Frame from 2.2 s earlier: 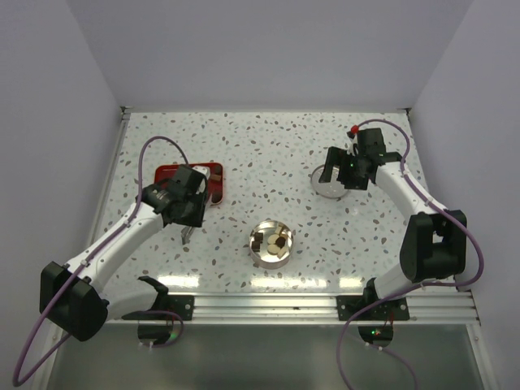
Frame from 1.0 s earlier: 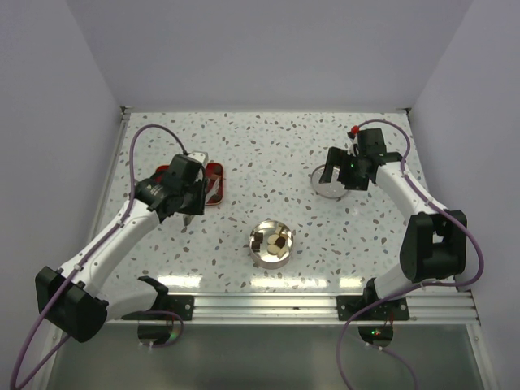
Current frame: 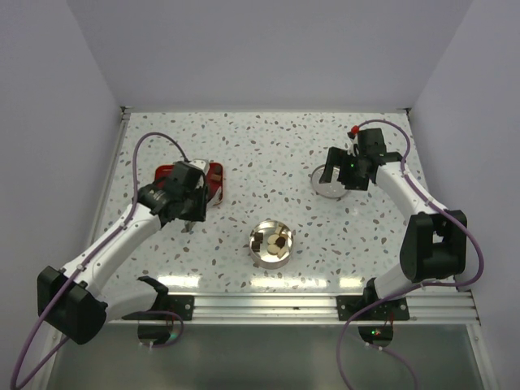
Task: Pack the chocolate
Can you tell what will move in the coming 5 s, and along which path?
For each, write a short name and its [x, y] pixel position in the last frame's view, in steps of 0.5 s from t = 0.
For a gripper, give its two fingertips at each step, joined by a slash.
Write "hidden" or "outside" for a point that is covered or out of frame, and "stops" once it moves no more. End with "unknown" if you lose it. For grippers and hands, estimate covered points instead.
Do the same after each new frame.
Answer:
metal tongs: [202, 206] [203, 209] [204, 208] [212, 213] [248, 238] [248, 241] [239, 208] [210, 196] [202, 198] [206, 198] [206, 196]
dark rounded chocolate: [216, 197] [215, 196] [217, 191] [227, 193] [272, 221] [269, 227] [269, 230] stops
robot's left gripper: [195, 214]/[205, 215] [195, 216]/[205, 217] [197, 214]/[204, 215] [205, 216]/[213, 217] [239, 241]/[246, 245] [239, 245]/[247, 250] [235, 228]/[244, 231] [195, 190]/[204, 190] [193, 205]/[204, 206] [197, 207]/[208, 208] [198, 204]/[210, 205]

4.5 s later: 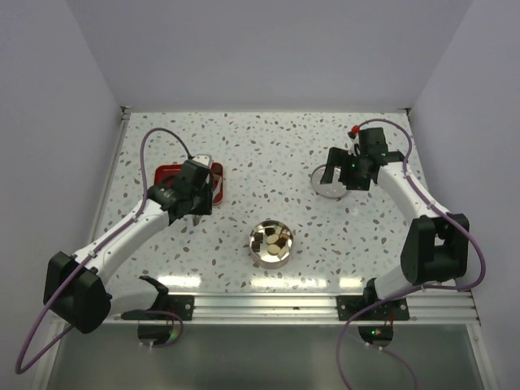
metal tongs: [206, 198] [206, 196] [207, 195] [204, 199] [210, 209] [234, 227] [237, 236] [238, 244] [237, 246] [239, 240] [240, 223]
brown rectangular chocolate: [216, 177] [216, 177] [215, 177] [215, 180] [228, 190] [259, 210] [265, 219] [266, 230] [266, 236] stops
robot's left gripper: [198, 206]/[209, 207] [198, 203]/[210, 204] [198, 201]/[208, 202] [197, 204]/[205, 205] [198, 212]/[206, 214] [224, 229]/[231, 233] [230, 240]/[236, 244] [227, 248]/[233, 253] [226, 248]/[233, 254] [226, 247]/[234, 254] [231, 226]/[239, 232]

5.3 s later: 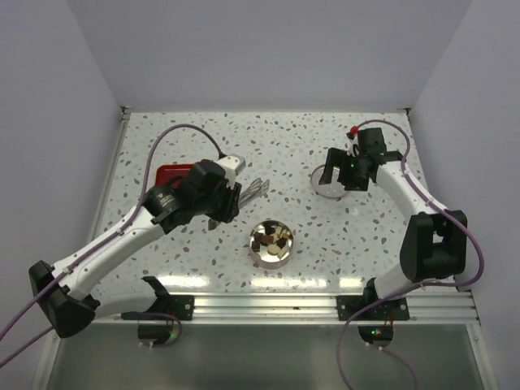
metal tongs: [239, 204] [171, 168] [140, 176] [139, 186] [138, 191] [136, 183] stops
robot's left gripper: [229, 207]/[238, 211] [158, 171]/[167, 168] [140, 189]/[149, 186] [136, 203]/[145, 200] [134, 206]/[143, 203] [133, 193]/[145, 190] [124, 188]/[150, 182] [112, 164]/[140, 155] [187, 169]/[214, 169] [226, 190]/[252, 193] [225, 193]/[252, 195]
robot's right gripper: [320, 182]/[344, 188] [319, 183]/[343, 188] [315, 185]/[337, 190] [314, 185]/[337, 190] [314, 185]/[337, 191] [314, 186]/[337, 191] [314, 187]/[337, 192] [325, 173]/[349, 179] [349, 179]/[371, 187] [349, 187]/[362, 192] [344, 184]/[353, 186]

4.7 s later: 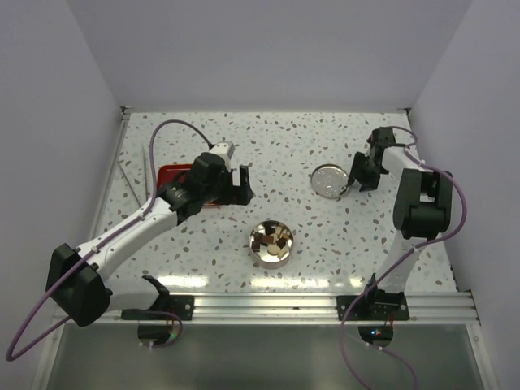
round tin lid with pink top: [331, 181] [327, 180] [327, 178] [310, 162] [302, 164] [297, 167] [292, 169] [284, 170] [276, 171] [275, 171] [281, 175]
robot's left gripper: [226, 192]/[252, 194] [225, 194]/[252, 196] [238, 180]/[264, 182] [263, 175]/[286, 177] [274, 168]/[295, 170] [283, 171]/[291, 171] [287, 172]/[289, 172] [256, 161]/[259, 162] [264, 165]/[266, 168] [264, 167]/[266, 169] [274, 169]/[275, 171]
robot's right gripper: [347, 185]/[359, 189] [347, 185]/[348, 185] [348, 182]/[348, 182] [332, 163]/[333, 163] [322, 167]/[322, 167] [315, 166]/[315, 166] [313, 168]/[317, 169] [305, 148]/[325, 152] [301, 133]/[315, 147] [303, 157]/[317, 172] [300, 161]/[312, 177]

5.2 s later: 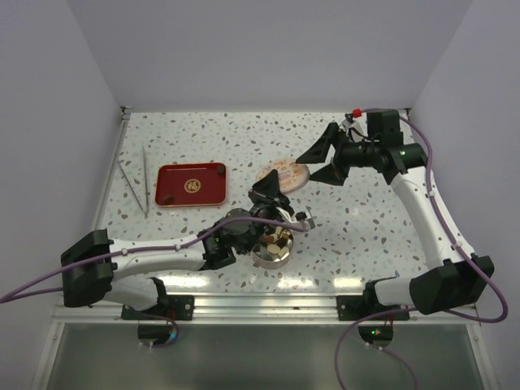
round tin lid with pink top: [284, 176] [286, 176] [287, 175] [288, 166] [290, 165] [296, 201] [296, 231] [293, 237] [290, 238] stops
robot's left gripper: [277, 171]/[278, 173] [283, 171]/[284, 173] [269, 158]/[284, 178] [246, 165]/[270, 186] [237, 192]/[262, 215] [235, 224]/[258, 233] [249, 230]/[268, 231] [241, 234]/[260, 231] [250, 240]/[269, 237] [246, 238]/[266, 234] [250, 244]/[270, 240]
robot's right gripper: [297, 161]/[309, 176] [297, 166]/[299, 169] [293, 168]/[295, 171] [291, 155]/[292, 158] [295, 147]/[296, 150] [299, 192]/[301, 194] [298, 219]/[300, 221] [298, 228]/[300, 229] [296, 228]/[298, 229] stops

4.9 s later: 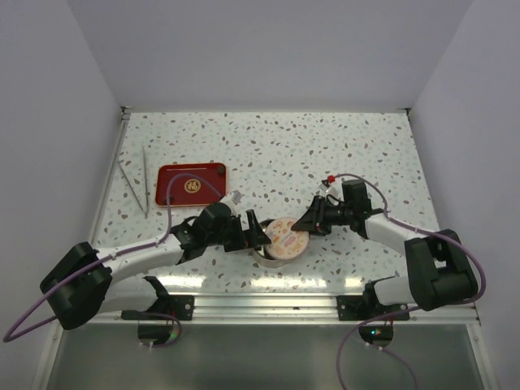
round tin lid with pink top: [287, 238] [285, 234] [284, 230] [283, 229] [283, 232] [282, 234] [278, 236] stops

